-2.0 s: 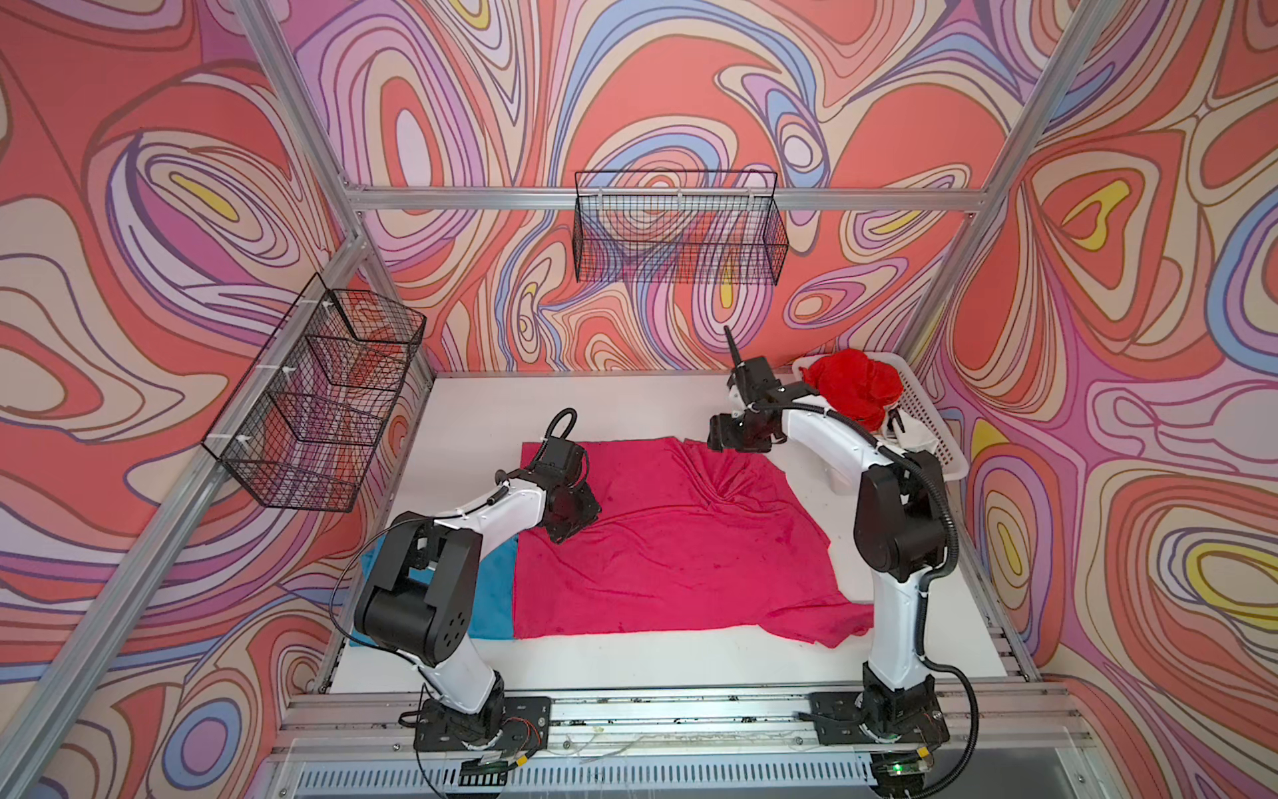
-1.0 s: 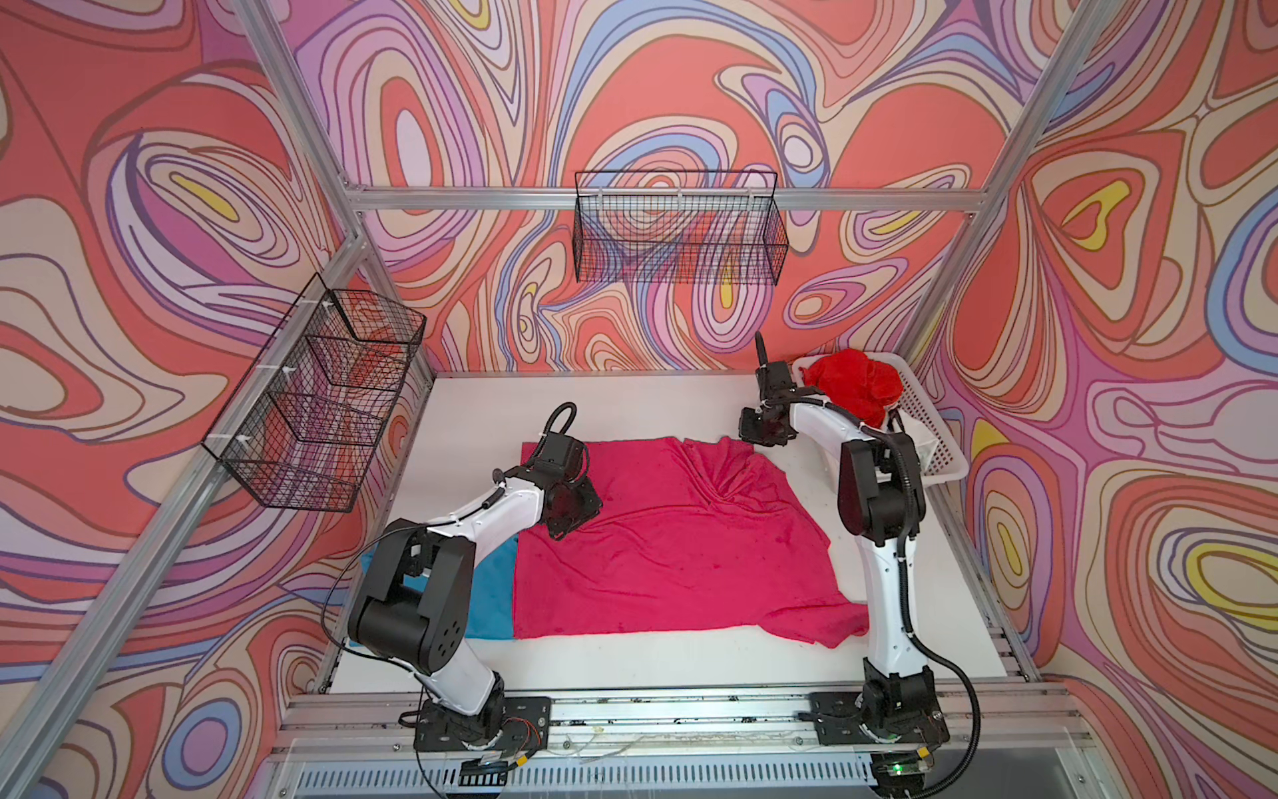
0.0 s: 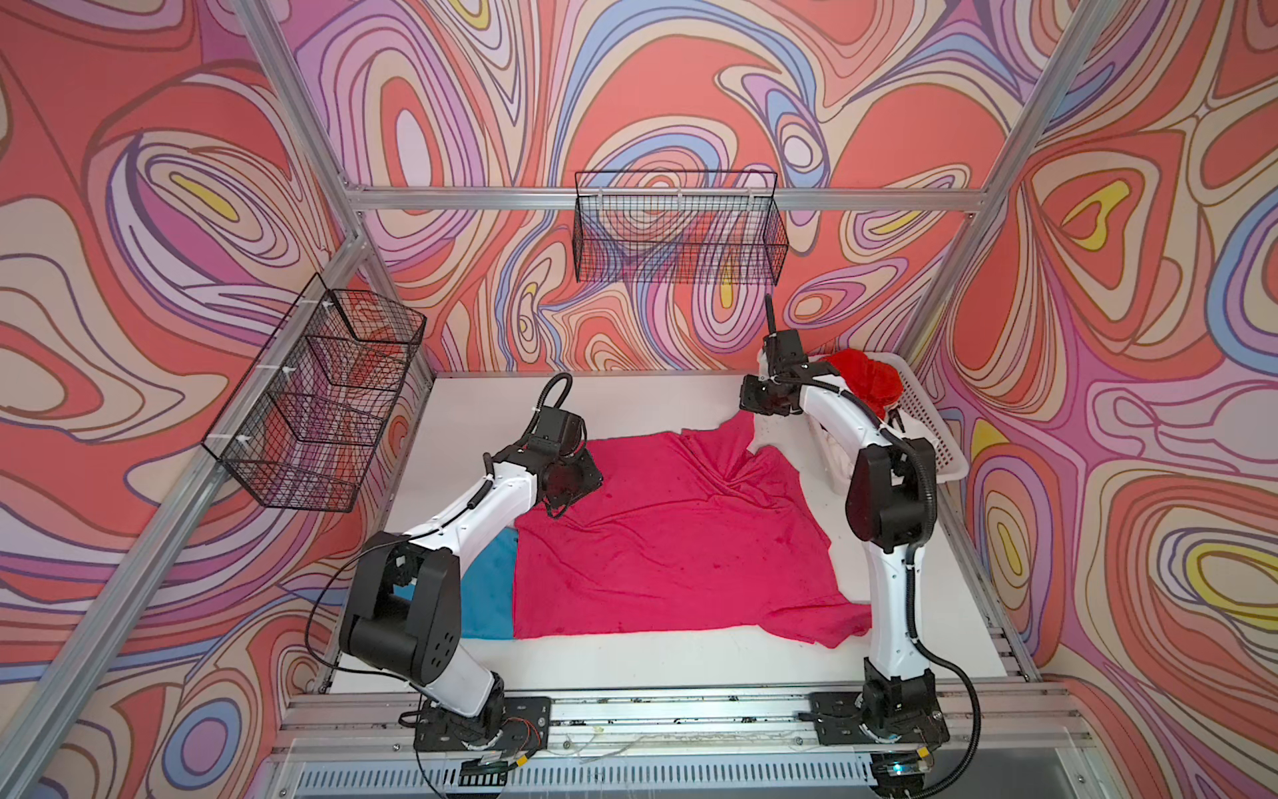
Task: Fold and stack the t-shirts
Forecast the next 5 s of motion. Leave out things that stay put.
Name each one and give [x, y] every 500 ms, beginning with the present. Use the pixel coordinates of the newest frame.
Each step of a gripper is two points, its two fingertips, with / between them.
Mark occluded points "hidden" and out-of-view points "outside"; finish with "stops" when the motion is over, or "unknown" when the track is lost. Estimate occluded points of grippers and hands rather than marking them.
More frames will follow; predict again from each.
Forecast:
magenta t-shirt: [677, 539] [677, 539] [677, 539] [677, 539] [677, 539] [674, 525] [669, 501] [669, 507] [669, 509] [671, 519] [673, 528]
robot's left gripper: [585, 486]/[598, 478] [517, 449]/[530, 439] [519, 439]/[528, 434] [516, 441]/[523, 437] [521, 443]/[524, 441] [527, 433]/[527, 433] [523, 374]/[523, 374] [532, 406]/[532, 406] [529, 425]/[529, 425] [519, 450]/[519, 450] [515, 457]/[515, 457]
robot's right gripper: [747, 402]/[748, 402] [751, 401]/[751, 401] [751, 403]/[752, 403] [751, 404]/[751, 404] [750, 405]/[751, 405] [763, 372]/[763, 372] [774, 335]/[774, 335] [768, 371]/[768, 372] [778, 392]/[778, 392] [790, 416]/[791, 416] [801, 442]/[801, 442]

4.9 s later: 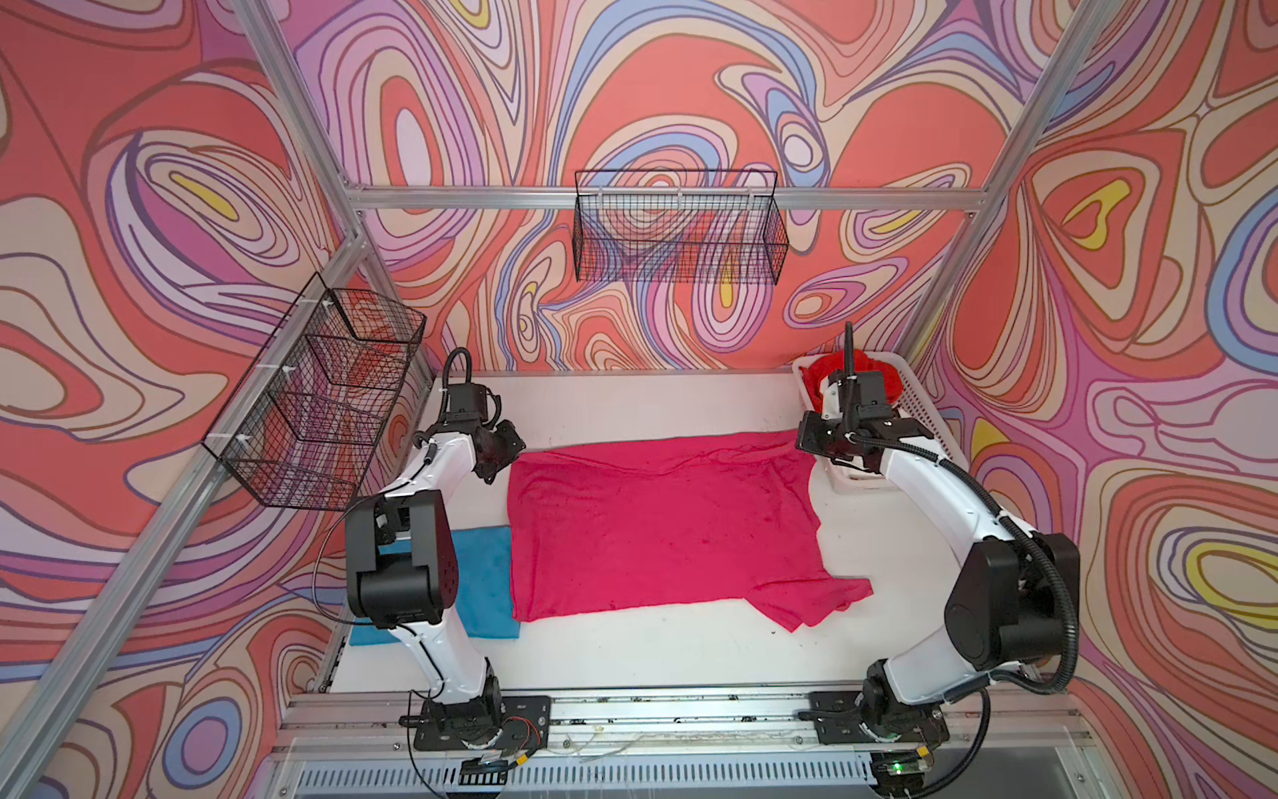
robot's left gripper: [516, 452]/[516, 452] [511, 456]/[511, 456] [514, 480]/[514, 480] [510, 489]/[515, 486] [554, 470]/[567, 461] [552, 483]/[561, 477] [541, 487]/[546, 483] [522, 491]/[526, 488] [510, 498]/[513, 496] stops
robot's right gripper: [801, 435]/[801, 436] [810, 438]/[811, 439] [814, 475]/[814, 475] [810, 492]/[822, 496] [794, 471]/[808, 475] [775, 460]/[791, 465] [770, 456]/[786, 461] [761, 450]/[777, 455] [771, 448]/[781, 452] stops

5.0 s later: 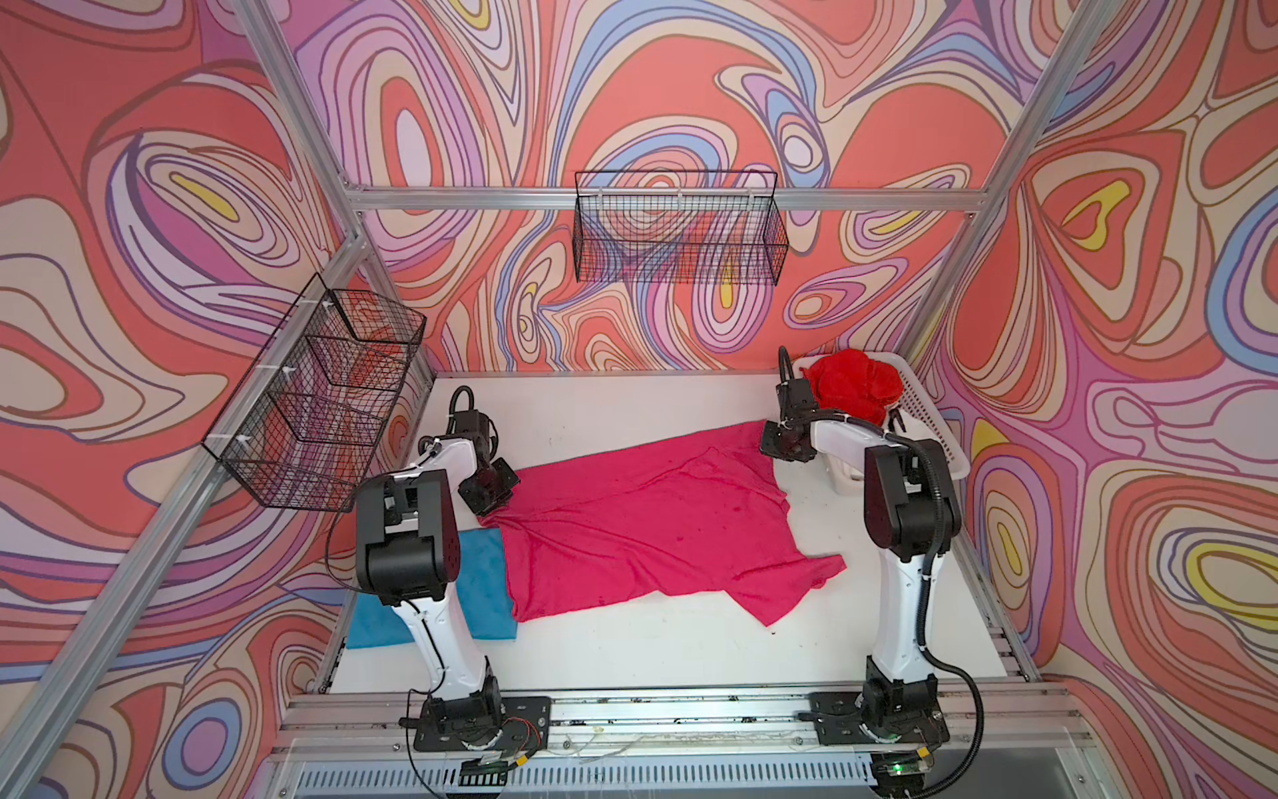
robot's right gripper: [771, 449]/[774, 449] [766, 449]/[773, 450] [775, 452]/[778, 453] [788, 451]/[793, 451] [781, 468]/[788, 469] [783, 474]/[788, 474] [793, 474]/[798, 475] [796, 475]/[805, 476] [785, 470]/[794, 471] [780, 479]/[787, 480] [795, 480]/[802, 480]

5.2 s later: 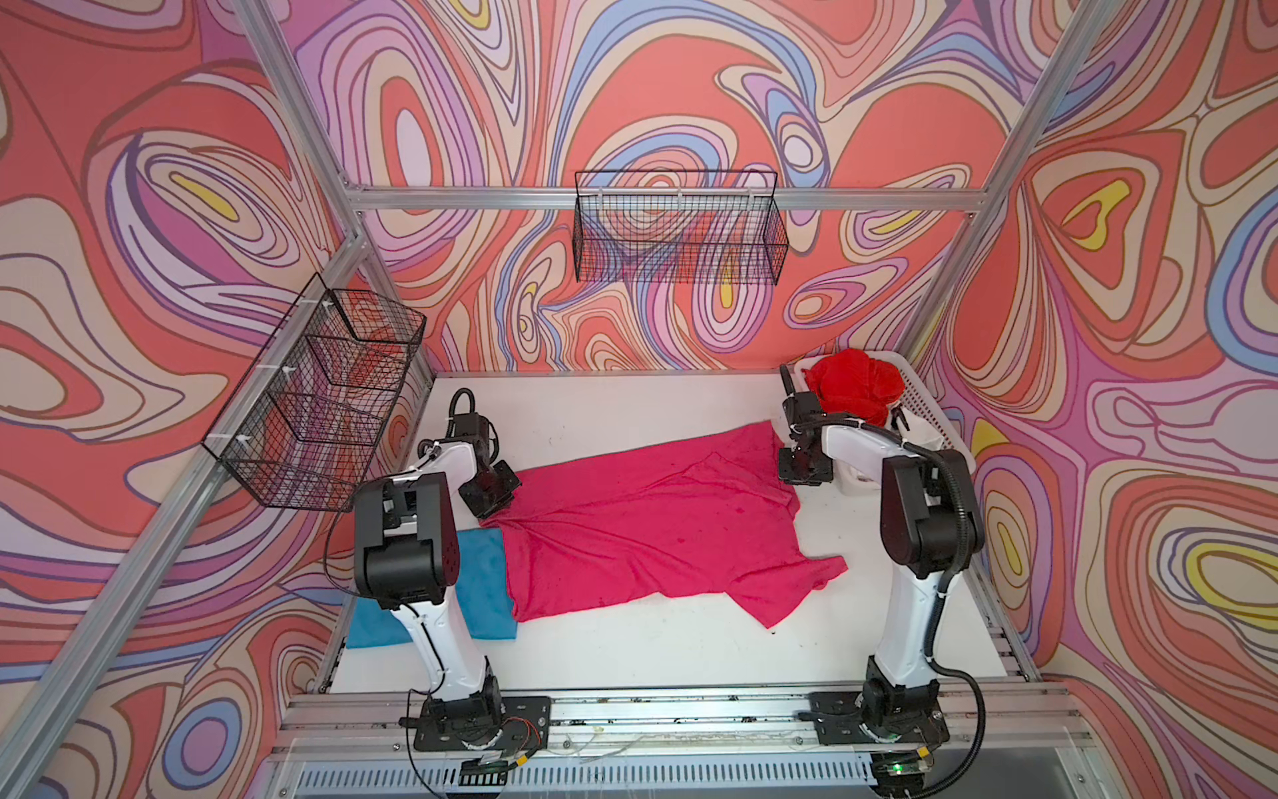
robot's left gripper: [509, 504]/[510, 503] [516, 502]/[517, 501] [525, 476]/[526, 475] [537, 463]/[543, 459] [534, 466]/[544, 458] [533, 471]/[543, 463] stops
robot's right gripper: [794, 480]/[801, 480] [754, 434]/[762, 435] [756, 423]/[764, 424] [761, 415]/[773, 417] [731, 418]/[745, 419] [719, 430]/[731, 431] [726, 433]/[728, 433] [725, 434]/[725, 434] [722, 454]/[722, 454] [712, 467]/[718, 467] [722, 444]/[734, 444]

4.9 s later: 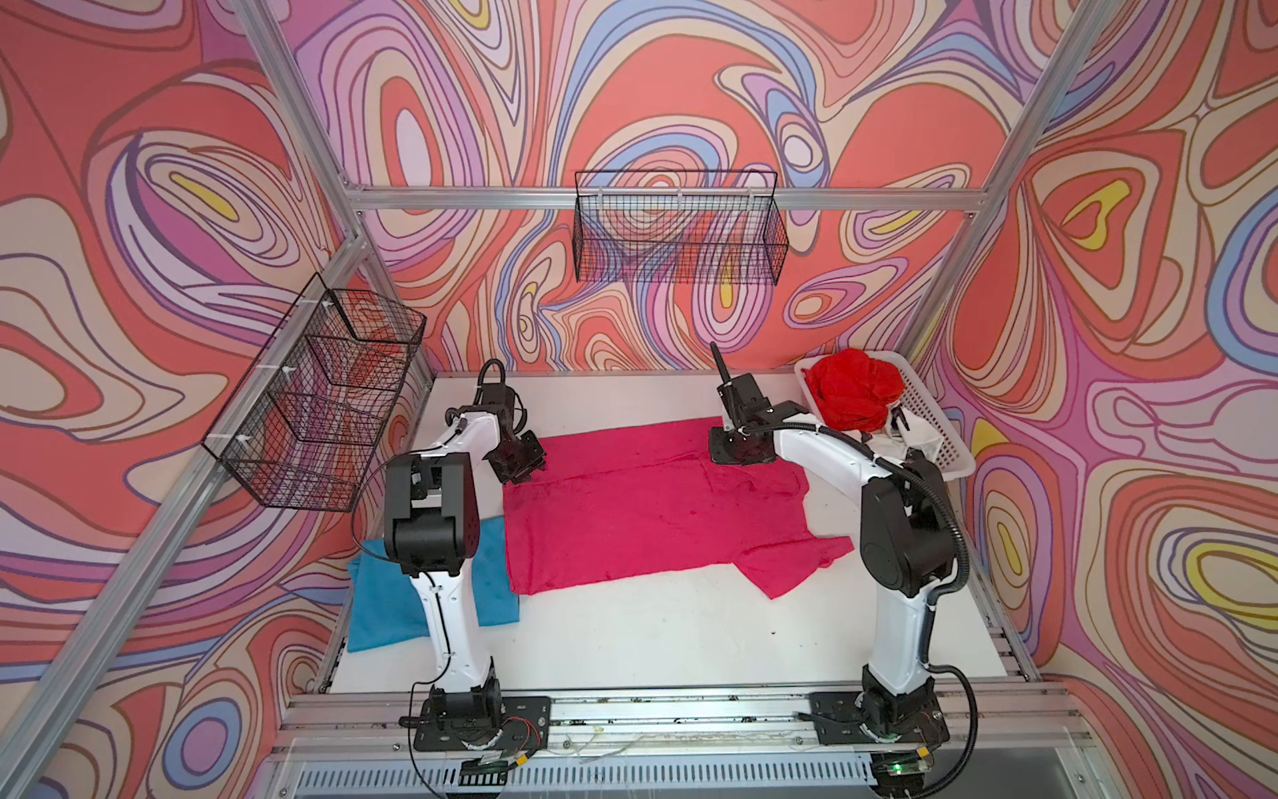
magenta t-shirt: [667, 501] [669, 492] [673, 478] stops
robot's left gripper: [534, 476]/[545, 468] [539, 471]/[549, 462] [551, 444]/[560, 437] [554, 448]/[568, 437] [546, 516]/[564, 504] [534, 552]/[551, 541] [530, 568]/[547, 558] [535, 570]/[548, 562] [544, 559]/[544, 559] [536, 527]/[536, 527] [536, 529]/[536, 529]
robot's right gripper: [715, 453]/[727, 453] [749, 436]/[760, 438] [752, 415]/[764, 417] [756, 418]/[771, 420] [739, 466]/[756, 467] [727, 493]/[744, 493] [733, 492]/[749, 492] [735, 491]/[752, 491] [736, 491]/[752, 491] [770, 502]/[790, 505] [759, 544]/[779, 549]

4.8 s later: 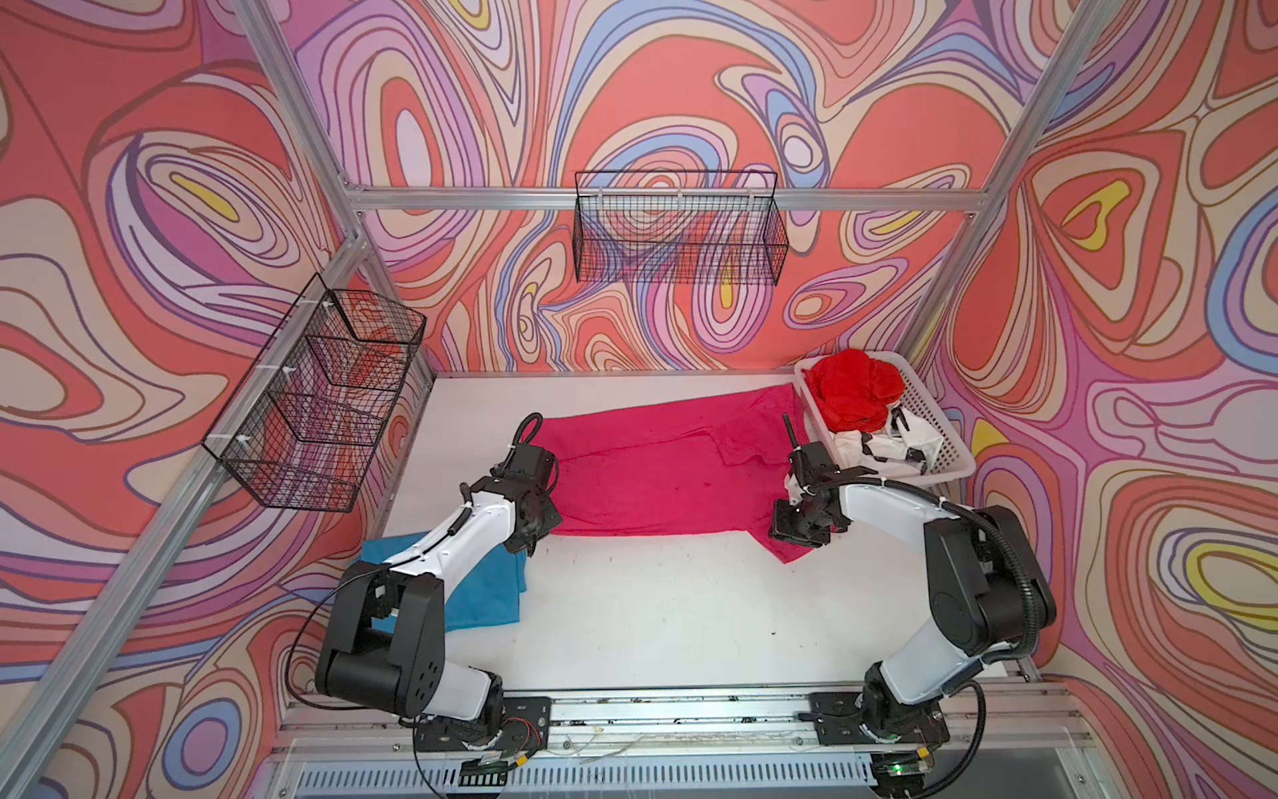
robot's left gripper: [536, 530]/[536, 530] [536, 530]/[537, 530] [542, 530]/[542, 529] [549, 529]/[549, 529] [549, 531]/[549, 531] [550, 526]/[550, 526] [550, 495]/[550, 495] [541, 493]/[541, 493] [532, 478]/[532, 478] stops
robot's right gripper: [769, 536]/[789, 541] [741, 576]/[762, 582] [823, 570]/[843, 583] [843, 592]/[856, 603] [841, 594]/[842, 595] [838, 519]/[839, 520] [810, 458]/[811, 459] [800, 427]/[801, 427] [797, 408]/[798, 408] [797, 391]/[798, 391] [796, 387]/[796, 388]

